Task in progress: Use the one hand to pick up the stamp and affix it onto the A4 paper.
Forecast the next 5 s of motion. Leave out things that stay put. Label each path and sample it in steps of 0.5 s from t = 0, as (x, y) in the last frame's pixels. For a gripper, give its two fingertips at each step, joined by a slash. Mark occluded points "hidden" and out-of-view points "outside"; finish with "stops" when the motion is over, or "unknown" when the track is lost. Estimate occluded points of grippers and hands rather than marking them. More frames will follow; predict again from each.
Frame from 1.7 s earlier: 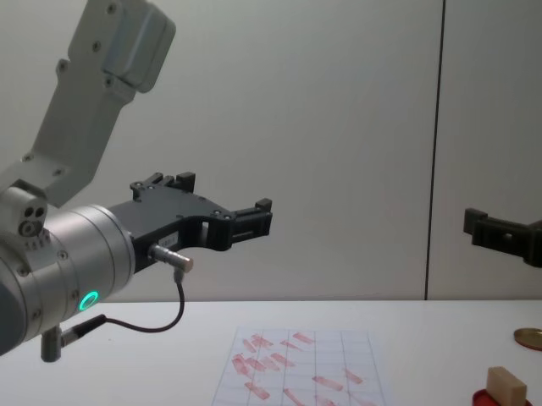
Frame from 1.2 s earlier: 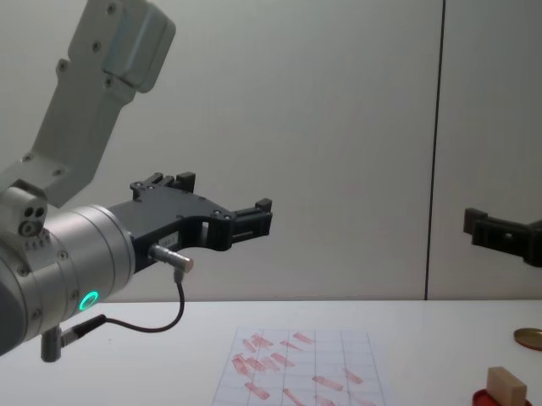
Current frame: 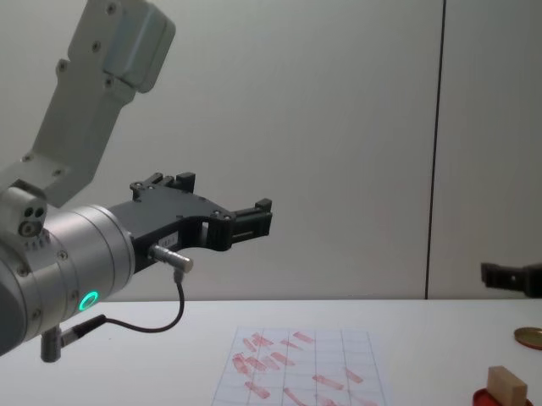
wooden stamp block: (506, 390) (506, 390) (506, 390) (506, 390) (506, 390) (504, 392) (501, 393) (476, 363) (425, 307) (355, 350) (320, 397)
right gripper: (485, 272)/(540, 258) (497, 312)/(540, 294) (503, 349)/(540, 327) (487, 375)/(540, 351) (492, 388)/(527, 377) (494, 395)/(511, 387) (491, 395)/(508, 387) (466, 366)/(483, 358) (417, 311)/(434, 303) (347, 356)/(366, 346) (313, 398)/(332, 396)

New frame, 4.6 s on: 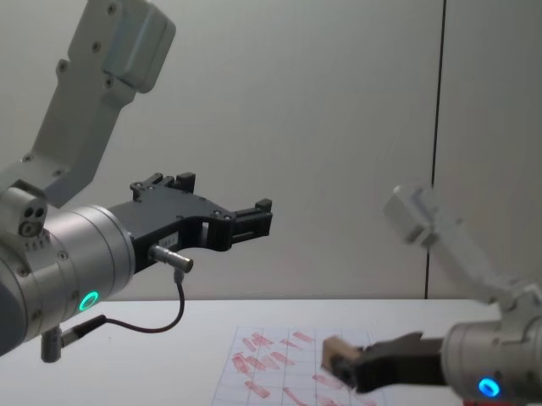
wooden stamp block: (341, 359) (315, 404) hidden hidden (318, 404) (335, 300) (398, 320) (460, 340) (490, 362) (499, 386) (502, 387)
right gripper: (333, 365)/(352, 354) (307, 404)/(327, 404) (298, 404)/(318, 404) (297, 404)/(317, 404) (308, 404)/(328, 404) (326, 306)/(346, 297) (388, 326)/(407, 317) (450, 346)/(469, 338) (479, 368)/(499, 360) (484, 388)/(506, 380) (470, 390)/(525, 372)

